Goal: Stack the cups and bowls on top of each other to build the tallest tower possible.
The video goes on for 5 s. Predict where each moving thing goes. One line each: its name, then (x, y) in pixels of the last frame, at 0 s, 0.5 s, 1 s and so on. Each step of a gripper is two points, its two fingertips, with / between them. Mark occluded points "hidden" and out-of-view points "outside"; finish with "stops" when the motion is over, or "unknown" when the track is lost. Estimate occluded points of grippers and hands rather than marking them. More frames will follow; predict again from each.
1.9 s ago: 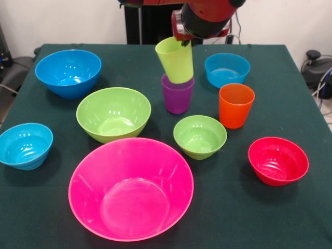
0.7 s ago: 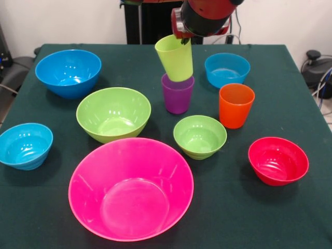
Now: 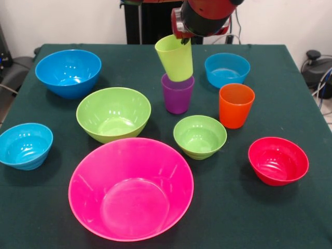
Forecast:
green cup: (175, 58) (175, 58) (175, 58) (175, 58) (175, 58) (176, 62) (176, 65) stops
gripper: (191, 44)/(191, 44) (191, 44)/(191, 44) (191, 44)/(191, 44) (191, 44)/(191, 44) (191, 44)/(191, 44) (191, 48)/(191, 48) (192, 51)/(192, 51) stops

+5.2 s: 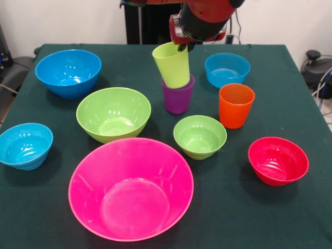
green cup: (172, 65) (170, 65) (169, 64) (169, 62) (170, 60) stops
gripper: (187, 51)/(187, 51) (185, 51)/(185, 51) (184, 51)/(184, 51) (184, 48)/(184, 48) (184, 46)/(184, 46) stops

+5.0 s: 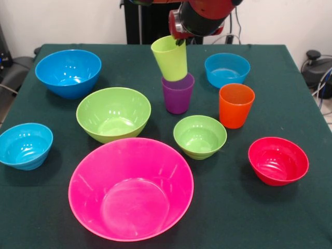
green cup: (170, 58) (171, 59) (171, 59) (172, 61) (174, 63) (174, 63) (173, 63) (174, 63) stops
purple cup: (178, 93) (178, 93) (178, 93) (177, 91) (177, 88) stops
gripper: (185, 44)/(185, 44) (186, 45)/(186, 45) (186, 45)/(186, 45) (186, 47)/(186, 47) (188, 49)/(188, 49) (188, 49)/(188, 49) (187, 49)/(187, 49) (188, 50)/(188, 50) (188, 50)/(188, 50) stops

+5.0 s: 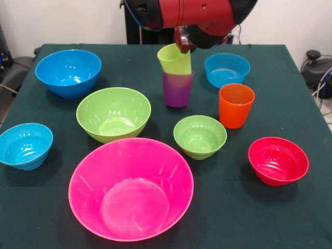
green cup: (175, 65) (176, 68) (177, 69) (178, 70) (178, 70) (179, 69) stops
gripper: (190, 52)/(190, 52) (191, 55)/(191, 55) (192, 57)/(192, 57) (193, 57)/(193, 57) (193, 57)/(193, 57) (194, 56)/(194, 56) stops

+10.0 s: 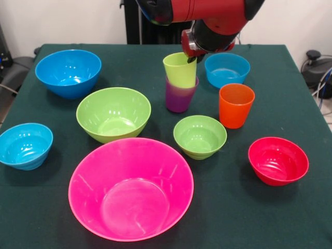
green cup: (181, 74) (181, 74) (180, 74) (178, 75) (175, 77) stops
gripper: (196, 62)/(196, 62) (196, 62)/(196, 62) (196, 62)/(196, 62) (193, 63)/(193, 63) (189, 64)/(189, 64) (187, 64)/(187, 64) stops

